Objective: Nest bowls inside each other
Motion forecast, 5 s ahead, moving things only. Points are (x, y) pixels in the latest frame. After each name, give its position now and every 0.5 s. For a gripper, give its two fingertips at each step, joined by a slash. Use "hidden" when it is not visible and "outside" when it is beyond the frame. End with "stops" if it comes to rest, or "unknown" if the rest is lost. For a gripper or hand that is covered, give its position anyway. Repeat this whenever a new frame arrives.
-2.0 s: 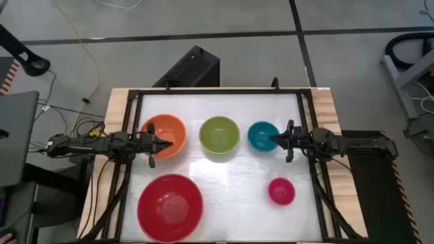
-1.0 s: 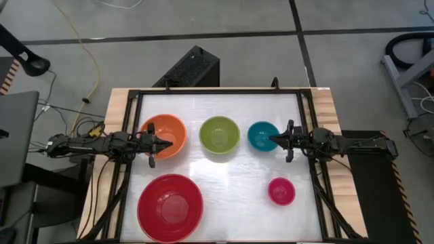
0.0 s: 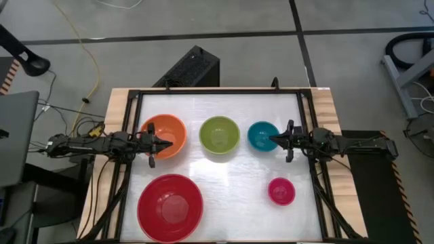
right gripper: (269, 137)/(269, 139) (269, 136)/(269, 138) (275, 123)/(275, 125) (251, 110)/(250, 113) (228, 105)/(227, 108) (209, 112)/(205, 115) (190, 119)/(184, 123) (185, 118)/(179, 121) (184, 117)/(177, 121) (184, 123)/(180, 126) (182, 120)/(180, 122)

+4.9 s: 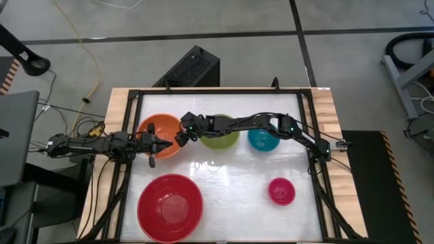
orange bowl: (160, 136) (161, 127) (168, 103) (179, 100) (184, 159) (175, 209) (168, 210) (168, 212) stops
right gripper: (182, 123)/(180, 125) (181, 111)/(179, 113) (189, 89)/(187, 91) (203, 85)/(201, 87) (205, 135)/(203, 137) (190, 178)/(188, 181) (180, 182)/(178, 184) (180, 185)/(178, 187) (181, 185)/(178, 188) (192, 173)/(186, 179) (217, 134)/(209, 139)

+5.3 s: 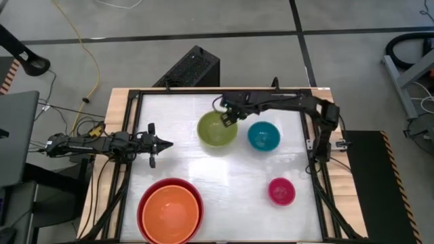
green bowl: (217, 129) (217, 129) (210, 136) (204, 143) (192, 171) (174, 210) (168, 212) (171, 212) stops
right gripper: (233, 111)/(223, 116) (233, 117)/(227, 120) (225, 122)/(221, 125) (217, 127)/(214, 129) (202, 151)/(200, 153) (182, 185)/(180, 187) (176, 189)/(174, 191) (179, 190)/(177, 192) (182, 189)/(178, 192) (194, 179)/(185, 184) (216, 158)/(207, 162)

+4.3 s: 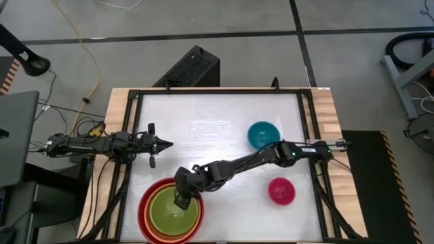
teal bowl: (264, 136) (264, 136) (264, 136) (264, 136) (264, 136) (264, 136) (259, 135) (229, 152) (190, 192) (171, 211) (171, 211)
right gripper: (185, 188)/(176, 192) (207, 167)/(198, 171) (229, 146)/(220, 149) (257, 125)/(246, 129) (270, 127)/(259, 131) (270, 128)/(265, 131) (265, 126)/(263, 128) (241, 140)/(239, 142) (198, 175)/(196, 177) (177, 192)/(175, 194) (177, 193)/(175, 195)

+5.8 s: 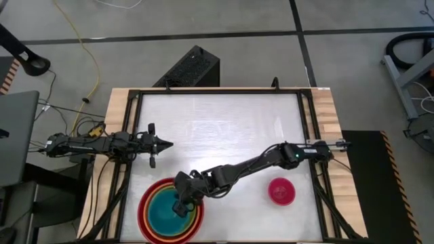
right gripper: (176, 194)/(174, 196) (180, 195)/(178, 197) (181, 195)/(179, 197) (183, 196)/(180, 198) (186, 189)/(179, 193) (191, 185)/(183, 190) (210, 180)/(200, 184) (248, 172)/(237, 176) (281, 174)/(271, 179) (281, 178)/(274, 181) (281, 181)/(277, 184)

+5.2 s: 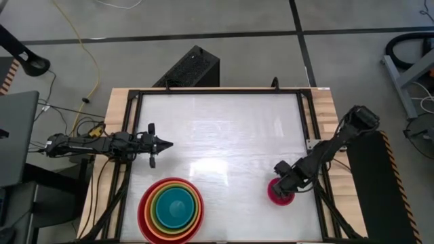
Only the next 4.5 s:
small pink bowl: (281, 191) (252, 184) (203, 201) (187, 207) (180, 208) (175, 210) (176, 209) stops
right gripper: (281, 182)/(279, 185) (258, 174)/(256, 177) (207, 187)/(204, 189) (190, 192)/(188, 194) (184, 195)/(181, 197) (181, 196)/(178, 199) (182, 194)/(176, 199) (183, 191)/(176, 197) (185, 195)/(176, 201) (192, 192)/(183, 197)

